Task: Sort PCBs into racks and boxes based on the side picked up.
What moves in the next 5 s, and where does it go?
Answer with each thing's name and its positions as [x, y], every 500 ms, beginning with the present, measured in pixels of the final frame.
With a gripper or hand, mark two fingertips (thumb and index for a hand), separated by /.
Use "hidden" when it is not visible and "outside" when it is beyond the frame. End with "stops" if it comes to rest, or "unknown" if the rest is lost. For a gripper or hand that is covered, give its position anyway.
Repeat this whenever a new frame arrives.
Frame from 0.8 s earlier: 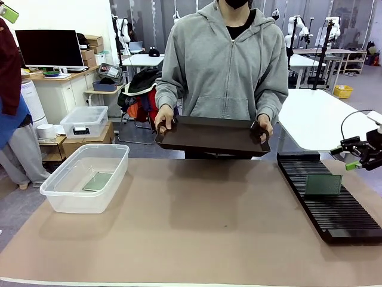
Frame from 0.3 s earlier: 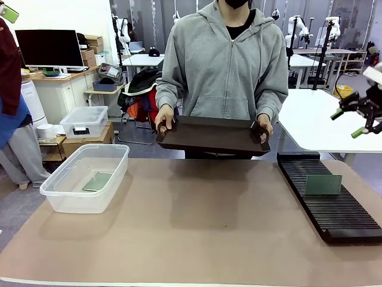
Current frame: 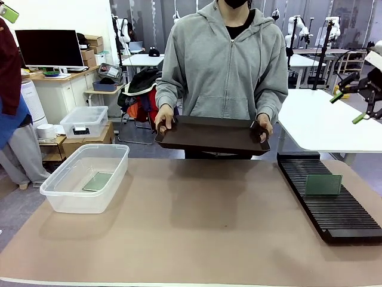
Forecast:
hand on the left: [169, 129]/[162, 132] [168, 129]/[162, 132] [167, 129]/[161, 132] [168, 127]/[161, 132] [169, 125]/[163, 131] [162, 120]/[163, 129] stops
hand on the right: [270, 133]/[261, 142] [269, 133]/[260, 141] [268, 132]/[259, 141] [268, 130]/[260, 140] [269, 125]/[261, 137] [270, 125]/[261, 137] [270, 125]/[262, 137] [271, 125]/[263, 137] [270, 125]/[263, 136] stops
robot's right gripper: [332, 103]/[352, 122] [340, 73]/[351, 92] [360, 54]/[364, 66] [358, 57]/[363, 68] [377, 42]/outside outside outside outside outside stops

